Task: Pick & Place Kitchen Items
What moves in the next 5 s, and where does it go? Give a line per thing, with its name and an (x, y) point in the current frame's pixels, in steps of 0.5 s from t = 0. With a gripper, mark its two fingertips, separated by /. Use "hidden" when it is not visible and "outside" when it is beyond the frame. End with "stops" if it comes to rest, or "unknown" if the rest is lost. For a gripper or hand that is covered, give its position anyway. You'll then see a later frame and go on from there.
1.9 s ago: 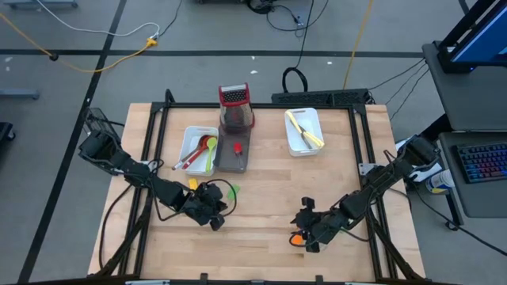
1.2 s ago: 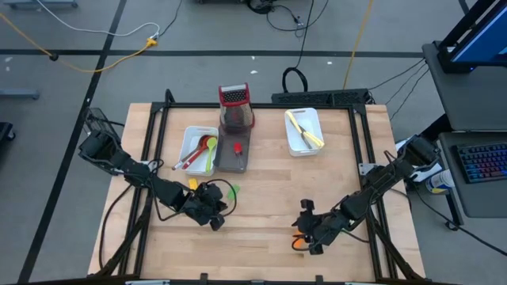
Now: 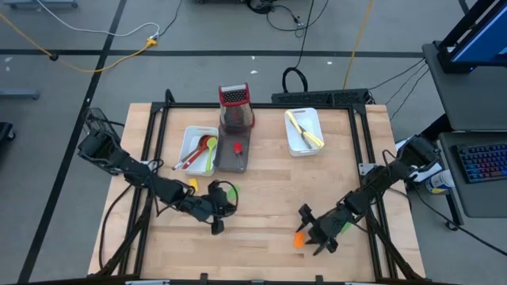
orange silicone brush: (303, 229) (302, 228) (301, 227) (302, 227) (308, 224) (311, 225) (309, 225) (306, 218) (290, 204) (267, 189) (240, 167)
robot's left gripper: (237, 208)/(237, 210) (237, 206)/(238, 208) (237, 206)/(238, 208) (237, 206)/(238, 208) (237, 208)/(237, 210) (238, 207)/(238, 209) (238, 206)/(238, 208) (238, 206)/(238, 209) (238, 206)/(239, 209) (236, 206)/(236, 208) (224, 195)/(223, 197)
robot's right gripper: (304, 244)/(296, 232) (301, 243)/(292, 233) (300, 233)/(296, 228) (294, 230)/(293, 230) (298, 236)/(293, 229) (306, 234)/(300, 225) (312, 225)/(309, 222) (301, 229)/(299, 227) (276, 208)/(275, 205) (258, 190)/(257, 187) (226, 173)/(225, 170)

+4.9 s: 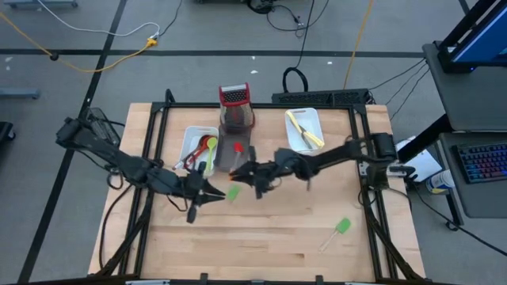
orange silicone brush: (241, 171) (237, 149) stops
robot's left gripper: (225, 196)/(225, 198) (222, 195)/(222, 197) (221, 195)/(221, 198) (220, 197)/(219, 200) (220, 195)/(220, 198) (218, 194)/(218, 196) (215, 192)/(217, 198) (209, 207)/(214, 212) (188, 194)/(196, 196) (188, 189)/(197, 189) (186, 185)/(193, 184)
robot's right gripper: (231, 177)/(230, 174) (228, 152)/(227, 150) (230, 158)/(229, 150) (226, 167)/(225, 157) (233, 206)/(229, 197) (239, 222)/(235, 212) stops

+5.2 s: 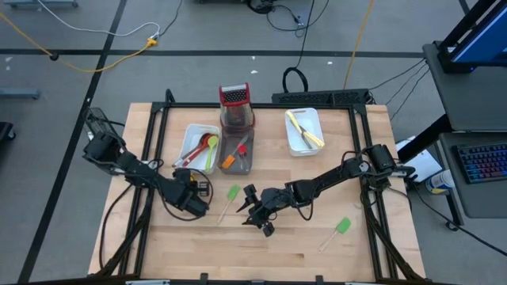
yellow silicone brush: (193, 191) (196, 196) (209, 197) (226, 185) (238, 160) hidden hidden hidden hidden hidden hidden
robot's left gripper: (186, 184)/(190, 184) (188, 190)/(189, 190) (215, 194)/(215, 195) (233, 178)/(234, 179) (245, 155)/(245, 155) (241, 143)/(242, 143) (239, 147)/(240, 147) (238, 147)/(242, 150) (241, 145)/(245, 148) (244, 159)/(248, 163) (243, 174)/(246, 179)
robot's right gripper: (241, 223)/(237, 212) (241, 223)/(237, 212) (241, 223)/(237, 212) (243, 228)/(238, 217) (241, 222)/(238, 211) (256, 210)/(256, 199) (256, 212)/(257, 202) (256, 212)/(257, 201) (257, 212)/(257, 201) (271, 219)/(269, 207) (311, 239)/(304, 228)

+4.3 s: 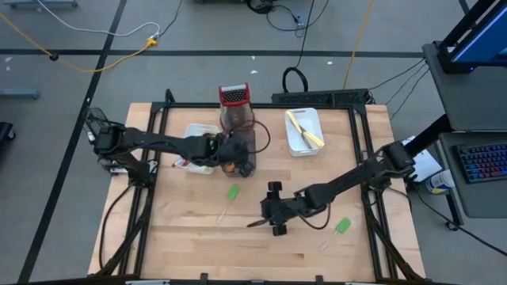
green silicone spatula: (335, 234) hidden hidden hidden hidden hidden hidden hidden (259, 199) (252, 184) (245, 168)
robot's left gripper: (243, 150)/(247, 154) (243, 170)/(247, 175) (243, 175)/(246, 180) (243, 173)/(247, 178) (243, 173)/(247, 178) (243, 173)/(247, 178) (243, 173)/(246, 178) (231, 178)/(235, 184) (219, 181)/(222, 187) stops
robot's right gripper: (261, 215)/(260, 203) (296, 233)/(291, 222) (332, 235)/(324, 225) (347, 231)/(340, 222) (347, 226)/(340, 219) (344, 224)/(342, 222) (317, 227)/(316, 224) (283, 214)/(283, 212) (255, 185)/(255, 182) (245, 165)/(245, 162) (245, 153)/(245, 151)

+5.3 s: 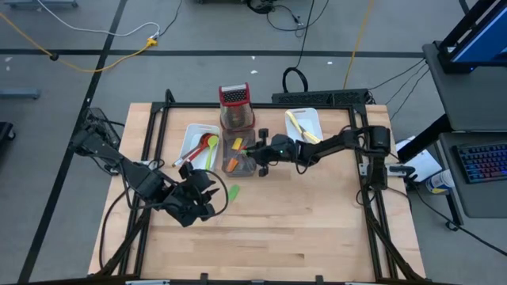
robot's left gripper: (216, 183)/(219, 189) (217, 180)/(220, 186) (216, 180)/(220, 186) (215, 174)/(219, 179) (216, 163)/(221, 167) (216, 162)/(220, 165) (218, 161)/(223, 164) (219, 160)/(224, 162) (228, 161)/(232, 164) (219, 154)/(224, 157) (225, 161)/(229, 163)
robot's right gripper: (245, 152)/(245, 149) (245, 152)/(245, 145) (244, 152)/(245, 144) (238, 158)/(239, 149) (239, 180)/(240, 171) (245, 204)/(245, 195) stops

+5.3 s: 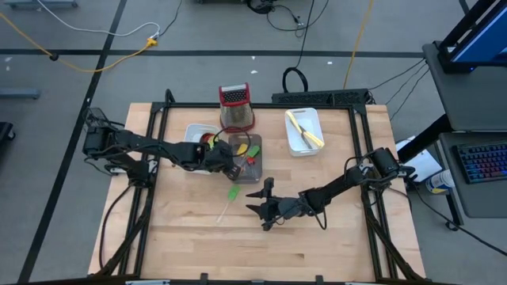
green silicone brush: (228, 203) (228, 203) (228, 203) (228, 203) (228, 203) (228, 203) (228, 203) (226, 202) (224, 201) (223, 203) (232, 189)
robot's left gripper: (230, 162)/(234, 165) (237, 167)/(240, 171) (234, 189)/(236, 195) (233, 203)/(235, 208) (234, 193)/(238, 198) (233, 189)/(239, 197) (230, 190)/(235, 197) (220, 192)/(226, 198) (221, 194)/(223, 195) (229, 196)/(230, 197) (240, 184)/(241, 185)

